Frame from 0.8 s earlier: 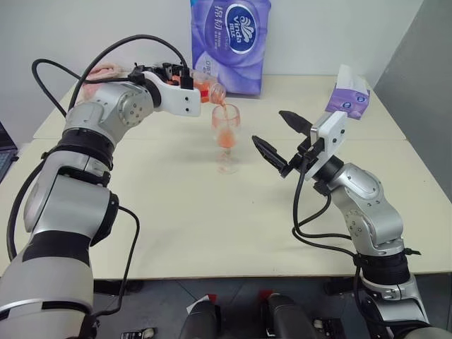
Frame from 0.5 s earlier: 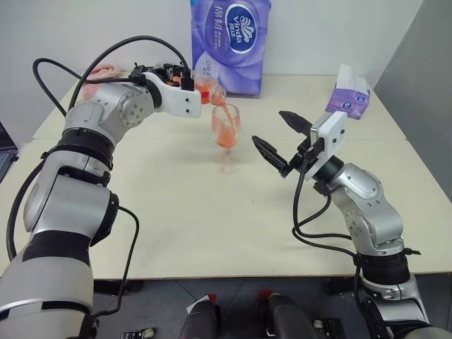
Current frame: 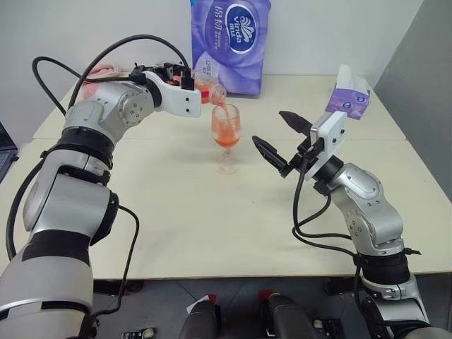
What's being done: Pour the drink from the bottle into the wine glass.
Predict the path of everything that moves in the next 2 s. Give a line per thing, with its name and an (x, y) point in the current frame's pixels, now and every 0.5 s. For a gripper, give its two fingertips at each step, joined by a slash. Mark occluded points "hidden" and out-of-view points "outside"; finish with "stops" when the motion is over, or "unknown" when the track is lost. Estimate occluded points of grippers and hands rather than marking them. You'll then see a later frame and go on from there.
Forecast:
clear bottle of orange drink: (194, 85) (195, 90) (167, 97) (145, 136) (154, 137)
left gripper: (182, 68)/(179, 92) (179, 78)/(185, 100) (153, 101)/(176, 106) (133, 141)/(157, 139) (143, 141)/(168, 140)
right gripper: (252, 136)/(279, 112) (252, 138)/(278, 113) (251, 172)/(273, 143) (248, 183)/(267, 155) (249, 180)/(269, 153)

